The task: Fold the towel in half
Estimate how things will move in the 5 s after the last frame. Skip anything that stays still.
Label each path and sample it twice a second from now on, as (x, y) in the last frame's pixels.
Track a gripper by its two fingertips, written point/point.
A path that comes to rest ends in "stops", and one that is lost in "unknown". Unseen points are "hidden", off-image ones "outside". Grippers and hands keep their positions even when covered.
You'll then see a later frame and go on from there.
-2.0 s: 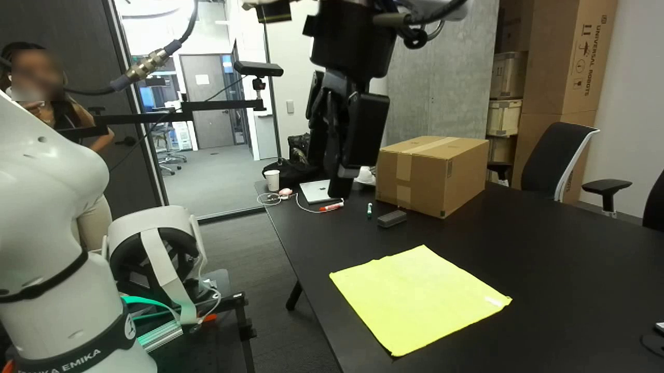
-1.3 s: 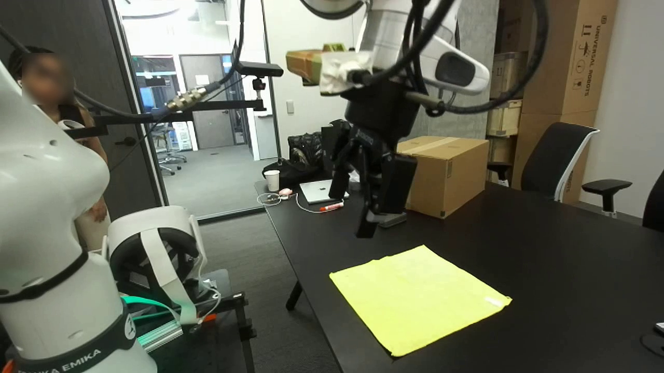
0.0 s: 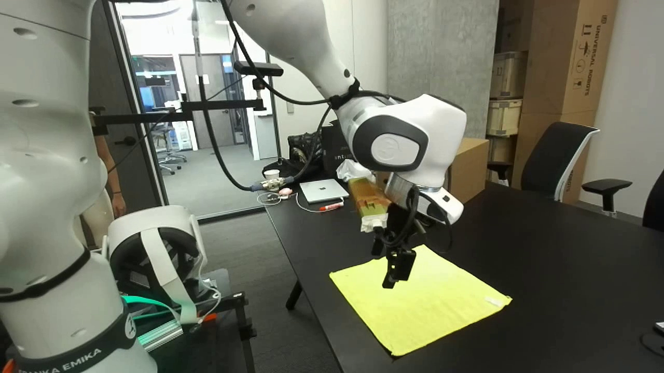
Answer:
gripper: (388, 288)/(376, 258) (376, 310)/(370, 282) (382, 334)/(380, 304) (381, 339)/(381, 309) (376, 343)/(376, 315) (382, 358)/(384, 328) (387, 354)/(390, 325) (387, 356)/(392, 326) (391, 350)/(394, 332) (393, 346)/(396, 333) (391, 339)/(392, 337)

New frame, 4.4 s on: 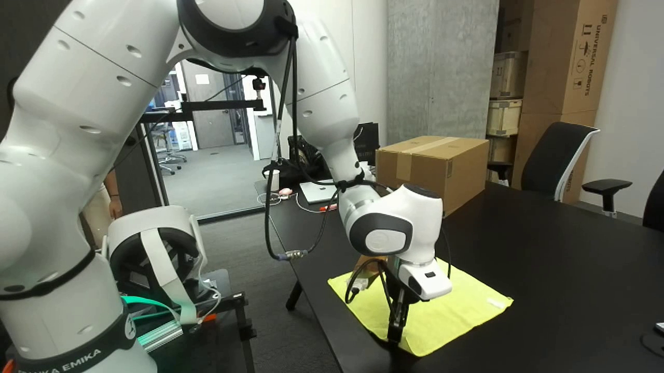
yellow towel: (418, 300) (418, 302) (419, 301) (421, 296) (423, 291) (427, 287) (431, 292) (435, 292) (437, 293) (440, 294) (445, 296)
gripper: (393, 346)/(396, 332) (392, 339)/(392, 338) (392, 335)/(392, 333) (396, 319)/(396, 317) (399, 284)/(398, 283) (403, 261)/(403, 259) (424, 277)/(423, 276) (451, 272)/(450, 270) (446, 267)/(446, 266) (468, 279)/(468, 277) (491, 291)/(491, 287)

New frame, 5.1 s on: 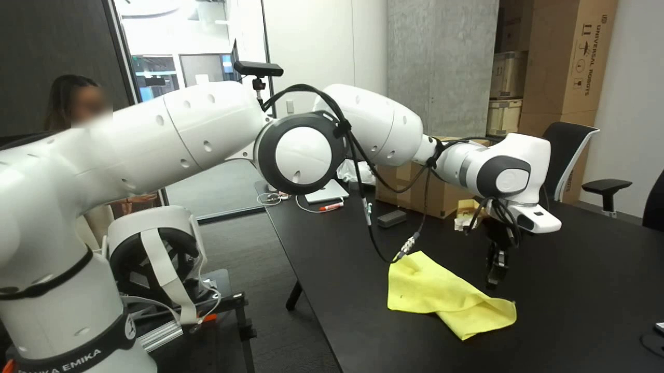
gripper: (492, 292)/(491, 286) (493, 290)/(487, 272) (475, 277)/(457, 255) (437, 271)/(417, 250) (404, 289)/(384, 267) (382, 307)/(360, 285) (379, 297)/(356, 277) (381, 287)/(353, 273) (402, 292)/(370, 284) (412, 292)/(382, 284) (417, 300)/(388, 291)

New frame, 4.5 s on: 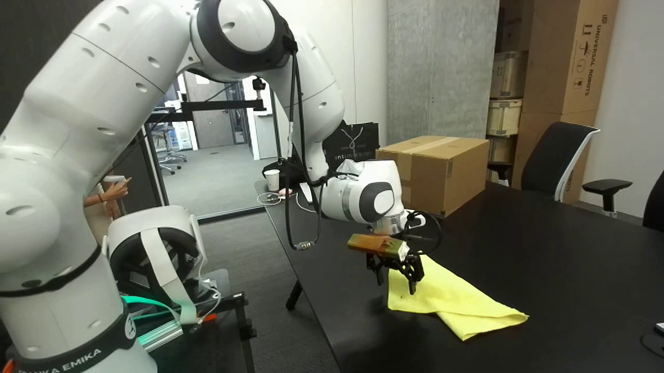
gripper: (412, 292)/(382, 285) (418, 300)/(389, 291) (423, 305)/(394, 295) (420, 308)/(392, 295) (411, 308)/(390, 295) (407, 309)/(392, 298) (397, 303)/(395, 301) (395, 303)/(392, 301) (404, 287)/(403, 286) (419, 266)/(418, 265) (443, 254)/(442, 254)

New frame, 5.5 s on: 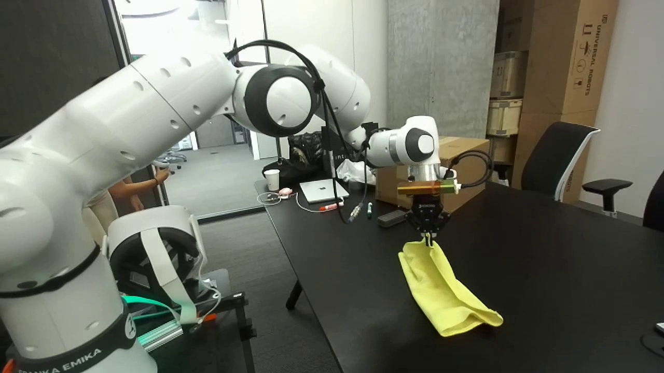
yellow towel: (443, 292) (442, 291) (440, 289) (436, 280) (433, 274) (435, 276) (439, 279) stops
gripper: (432, 246)/(431, 246) (424, 250)/(422, 250) (441, 256)/(439, 256) (429, 240)/(425, 239) (427, 235)/(424, 234) (437, 242)/(428, 238) (455, 241)/(434, 230) (477, 240)/(450, 227) (483, 229)/(454, 215) (482, 221)/(453, 206) (483, 217)/(445, 198)

